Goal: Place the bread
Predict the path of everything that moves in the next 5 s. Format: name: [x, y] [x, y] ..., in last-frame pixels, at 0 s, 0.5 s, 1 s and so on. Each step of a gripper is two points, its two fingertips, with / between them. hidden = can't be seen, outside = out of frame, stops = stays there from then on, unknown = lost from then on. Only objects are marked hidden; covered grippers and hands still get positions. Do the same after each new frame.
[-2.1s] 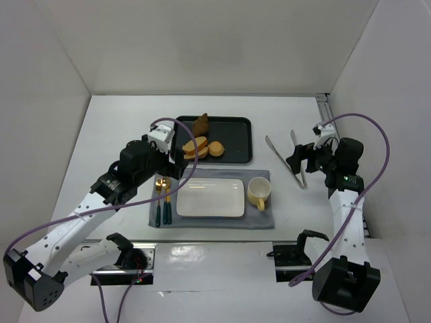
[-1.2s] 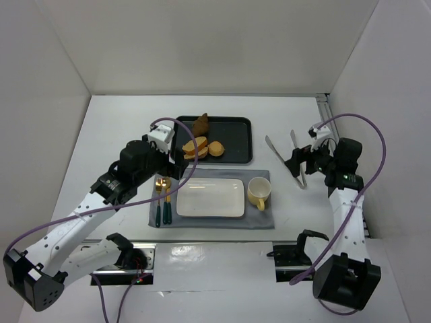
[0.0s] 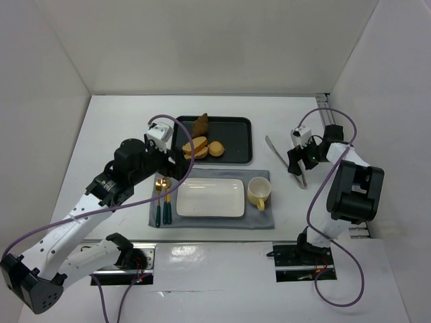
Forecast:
metal tongs: [290, 159] [290, 159] [289, 159] [289, 157] [279, 129] [245, 144] [239, 148] [237, 149] [234, 160] [232, 174] [234, 191]
round bun: [215, 149] [215, 149] [215, 149] [215, 149] [215, 149] [215, 149] [215, 149] [215, 149] [213, 158] [209, 174] [209, 197]
robot's left gripper: [172, 152]/[193, 162] [173, 153]/[193, 163] [173, 153]/[193, 163] [172, 153]/[192, 162] [169, 151]/[190, 161] [168, 152]/[190, 161] [168, 153]/[190, 162] [168, 153]/[190, 161] [168, 153]/[189, 161] [166, 152]/[188, 160] [158, 150]/[182, 156]
robot's right gripper: [289, 170]/[303, 160] [287, 169]/[302, 159] [283, 168]/[297, 158] [289, 164]/[292, 162] [282, 138]/[289, 133] [248, 152]/[257, 140] [241, 156]/[250, 144] [240, 157]/[249, 146] [241, 155]/[246, 148] [241, 179]/[243, 170] [240, 197]/[241, 180]

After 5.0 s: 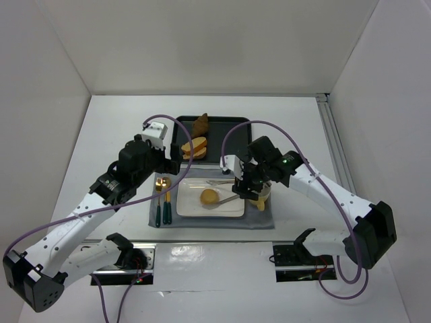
metal tongs: [234, 192] [229, 178] [221, 162] [216, 153] [213, 152] [213, 150] [214, 149] [215, 152] [221, 182] [226, 190] [232, 181]
bread slice: [195, 145] [195, 145] [194, 145] [193, 146] [193, 147] [195, 145] [195, 143] [191, 144] [196, 182] [198, 192] [196, 195]
robot's left gripper: [158, 150]/[182, 156] [158, 150]/[182, 156] [151, 148]/[176, 153] [149, 148]/[174, 152] stops
robot's right gripper: [240, 197]/[241, 180] [234, 183]/[236, 165] [227, 167]/[230, 152] [220, 161]/[223, 147] [217, 157]/[221, 144] [215, 155]/[218, 145] [218, 154]/[220, 147] [222, 156]/[224, 149] [232, 188]/[232, 181] [233, 197]/[232, 184] [237, 189]/[237, 174]

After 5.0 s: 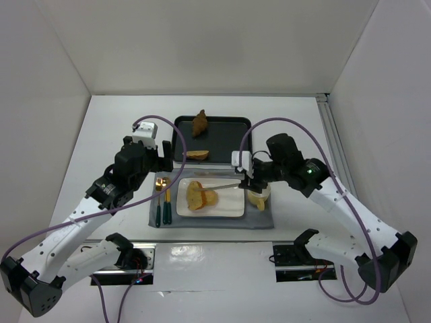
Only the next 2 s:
metal tongs: [232, 180] [287, 147] [295, 160] [297, 164] [297, 164]
robot's right gripper: [239, 186]/[239, 171] [285, 155]/[296, 149] [292, 166]/[303, 163] [292, 171]/[308, 167] [292, 150]/[314, 145]

